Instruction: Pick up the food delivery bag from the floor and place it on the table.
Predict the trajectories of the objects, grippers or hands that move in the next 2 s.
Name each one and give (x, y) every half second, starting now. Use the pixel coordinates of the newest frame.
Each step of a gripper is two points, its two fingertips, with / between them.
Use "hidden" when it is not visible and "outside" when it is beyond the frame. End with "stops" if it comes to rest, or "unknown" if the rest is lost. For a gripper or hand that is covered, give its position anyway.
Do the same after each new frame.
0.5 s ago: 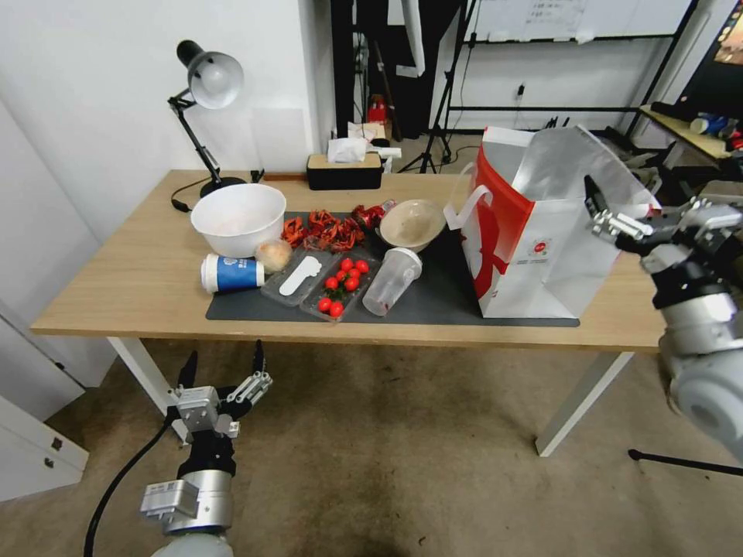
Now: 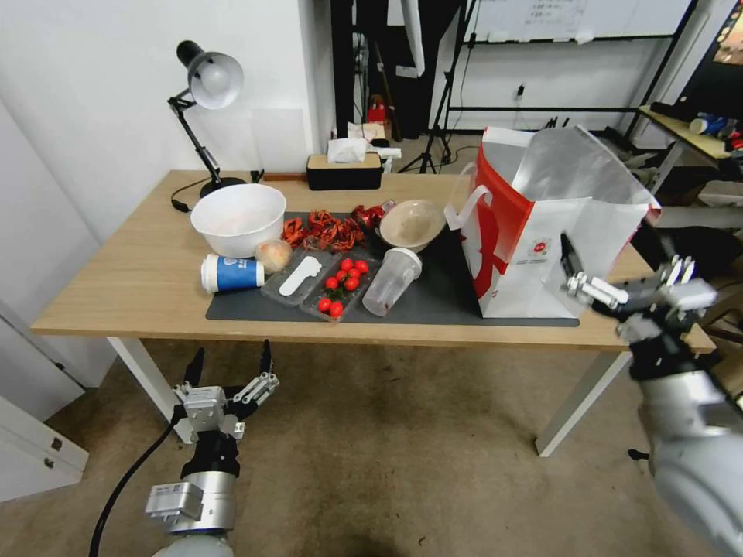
robot's left gripper: (206, 348)/(268, 341) (214, 350)/(275, 345) (217, 356)/(278, 350) stops
robot's right gripper: (642, 227)/(565, 240) (602, 321)/(532, 319) (562, 359)/(499, 353) (552, 366)/(490, 360) (553, 365)/(491, 360)

